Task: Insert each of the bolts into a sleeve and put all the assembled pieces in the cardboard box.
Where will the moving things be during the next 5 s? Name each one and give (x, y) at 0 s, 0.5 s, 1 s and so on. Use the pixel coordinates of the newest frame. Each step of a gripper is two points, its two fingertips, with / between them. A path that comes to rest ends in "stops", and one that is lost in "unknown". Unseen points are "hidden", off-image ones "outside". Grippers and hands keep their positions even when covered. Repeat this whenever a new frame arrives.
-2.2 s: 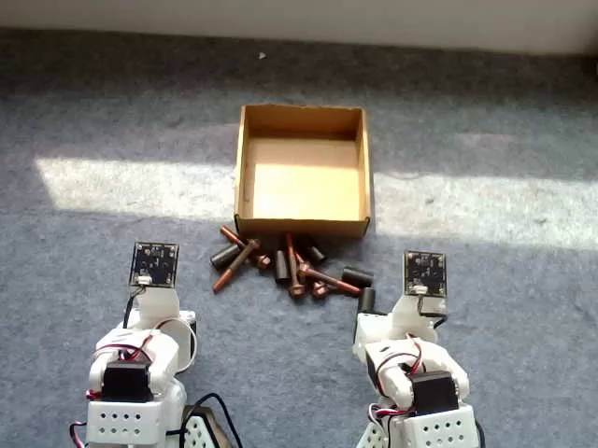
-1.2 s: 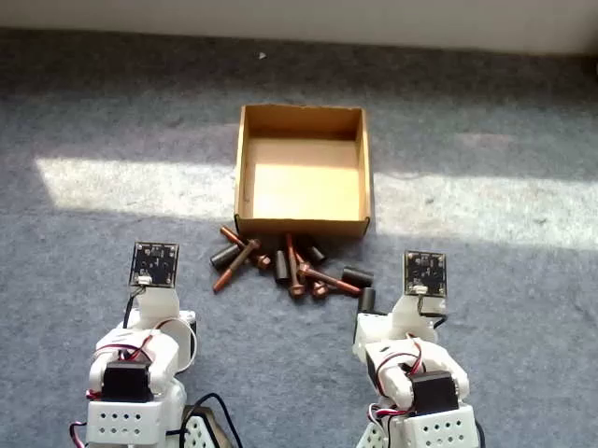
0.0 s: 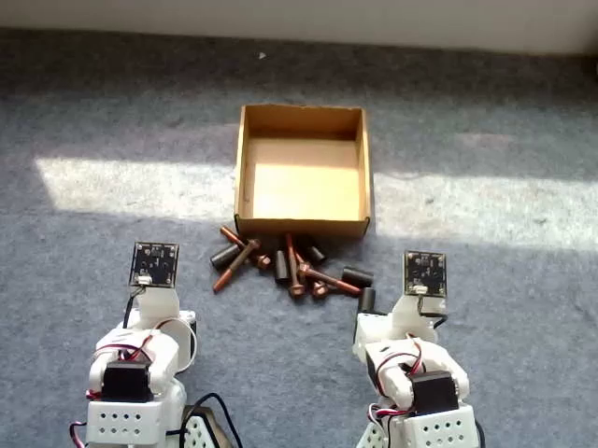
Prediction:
black sleeve: (366, 304) (366, 304) (366, 304) (366, 304) (366, 304) hidden hidden hidden (376, 284) (386, 275) (389, 270)
left gripper: (164, 343)/(172, 344) (164, 343)/(172, 344) (165, 333)/(173, 335) (166, 326)/(174, 329) (166, 326)/(174, 329) (166, 326)/(174, 329) (166, 326)/(174, 329) (161, 323)/(169, 326) (147, 306)/(154, 308) (154, 287)/(162, 291) (194, 276)/(206, 283)
right gripper: (385, 343)/(394, 343) (385, 344)/(394, 344) (395, 318)/(406, 319) (393, 287)/(406, 285) (376, 283)/(399, 279) (360, 297)/(390, 293) (357, 303)/(383, 302) (362, 295)/(380, 296) (368, 281)/(386, 282) (377, 271)/(396, 273) (379, 267)/(399, 269)

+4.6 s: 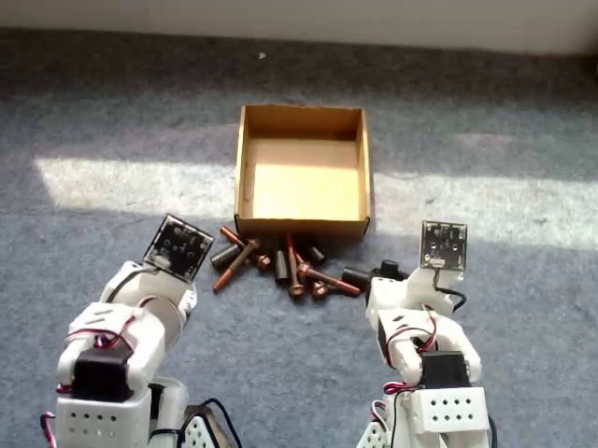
black sleeve: (388, 273) (389, 270) (389, 270) (389, 270) (389, 270) (389, 270) (370, 271) (349, 261) (312, 231) (289, 239) (279, 241)
copper bolt: (236, 265) (236, 265) hidden hidden hidden (239, 269) (241, 249) (240, 224) (227, 169) (245, 179) (258, 187)
left gripper: (157, 285)/(164, 288) (203, 273)/(216, 282) (217, 259)/(237, 273) (231, 247)/(257, 264) (239, 246)/(254, 257) (242, 249)/(253, 256) (239, 232)/(251, 236) (236, 205)/(249, 208) (211, 151)/(230, 151) (228, 165)/(248, 163) (240, 176)/(260, 172)
right gripper: (378, 270)/(398, 272) (379, 266)/(399, 268) (379, 266)/(399, 268) (379, 266)/(399, 268) (379, 266)/(399, 268) (379, 266)/(399, 268) (360, 269)/(380, 268) (338, 262)/(360, 259) (298, 231)/(321, 223) (276, 241)/(297, 228) (268, 244)/(288, 229)

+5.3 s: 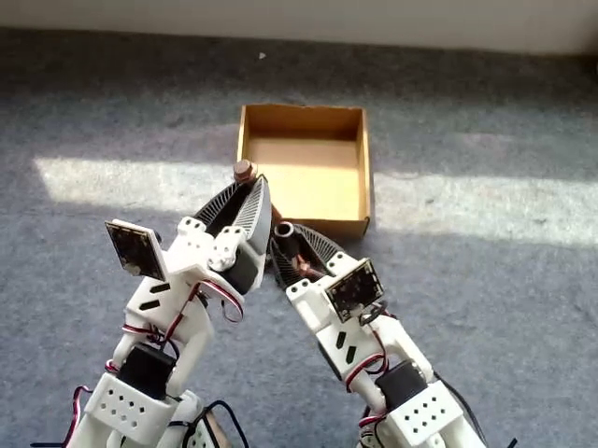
black sleeve: (286, 237) (287, 237) (296, 235) (296, 235) (306, 236) (317, 235) (335, 231) (357, 227) (369, 208) (348, 168) (337, 189)
copper bolt: (261, 191) (264, 195) (284, 216) (295, 234) (305, 237) (317, 238) (335, 234) (357, 232) (370, 212) (349, 172) (337, 190)
left gripper: (242, 179)/(263, 176) (246, 182)/(267, 179) (269, 201)/(290, 201) (281, 217)/(302, 219) (283, 220)/(304, 227) (270, 222)/(291, 232) (197, 224)/(215, 228) (138, 226)/(154, 226) stops
right gripper: (274, 239)/(294, 225) (275, 239)/(295, 225) (284, 236)/(304, 222) (284, 236)/(305, 222) (294, 234)/(315, 221) (305, 230)/(327, 219) (322, 223)/(345, 215) (343, 219)/(367, 213) (358, 202)/(380, 198) (337, 168)/(359, 164) (327, 188)/(348, 183)

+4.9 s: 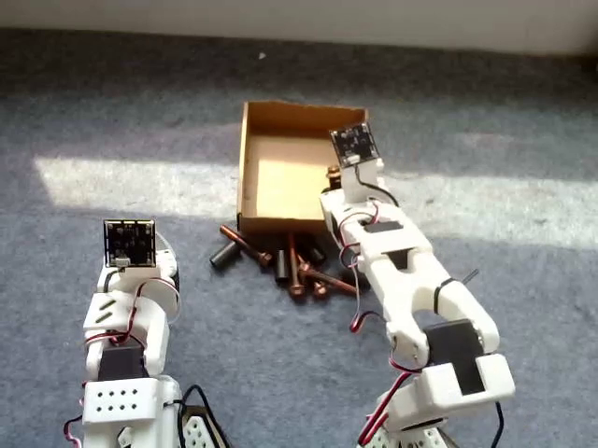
black sleeve: (336, 188) (338, 194) (346, 193) (346, 194) (347, 194) (348, 194) (348, 194) hidden hidden (348, 194) hidden
copper bolt: (337, 190) hidden (347, 197) (347, 197) (348, 198) (349, 198) (349, 198) (349, 198) hidden (349, 198) hidden
right gripper: (327, 189)/(347, 185) (327, 184)/(354, 178) (344, 207)/(371, 201) (346, 235)/(371, 224) (349, 263)/(370, 247) (350, 284)/(370, 266) (350, 283)/(369, 265) (351, 282)/(365, 268) (357, 273)/(371, 260) (360, 264)/(375, 253) (347, 283)/(364, 275)

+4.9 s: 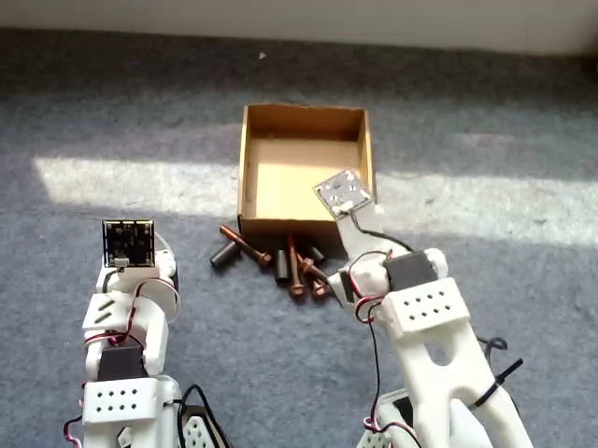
black sleeve: hidden (352, 273) (367, 265) (372, 263) (374, 264) (390, 258) (422, 241) stops
left gripper: (138, 230)/(154, 230) (138, 230)/(154, 230) (142, 243)/(158, 246) (147, 254)/(163, 259) (177, 261)/(192, 268) (230, 250)/(245, 259) (272, 250)/(287, 259) (293, 261)/(311, 263) (301, 271)/(322, 266) (306, 271)/(324, 266) (310, 271)/(325, 267)
right gripper: (349, 285)/(364, 276) (343, 275)/(361, 269) (356, 266)/(376, 261) (362, 264)/(382, 260) (363, 264)/(384, 260) (379, 258)/(400, 256) (411, 240)/(434, 242) stops

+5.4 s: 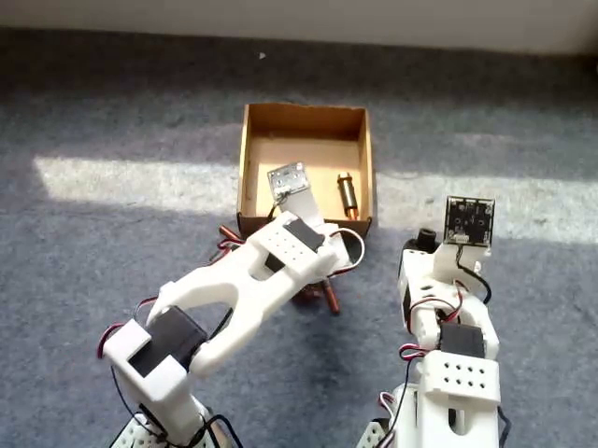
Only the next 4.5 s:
black sleeve: (425, 242) (420, 241) (401, 240) (384, 240) (387, 234) (356, 239) (325, 244) (306, 248) stops
copper bolt: (325, 283) (313, 278) (289, 259) (269, 234) (267, 232) (267, 222) (266, 212) (271, 210) (283, 219) (290, 224)
left gripper: (314, 271)/(326, 267) (305, 261)/(317, 259) (281, 240)/(294, 240) (258, 217)/(274, 217) (252, 213)/(268, 213) (248, 206)/(265, 205) (244, 198)/(261, 196) (249, 198)/(266, 196) (263, 207)/(281, 206) (270, 215)/(290, 213)
right gripper: (414, 241)/(436, 243) (409, 240)/(432, 242) (391, 240)/(413, 239) (374, 241)/(395, 239) (376, 234)/(398, 234) (344, 240)/(366, 235) (312, 245)/(334, 235) (293, 249)/(314, 236) stops

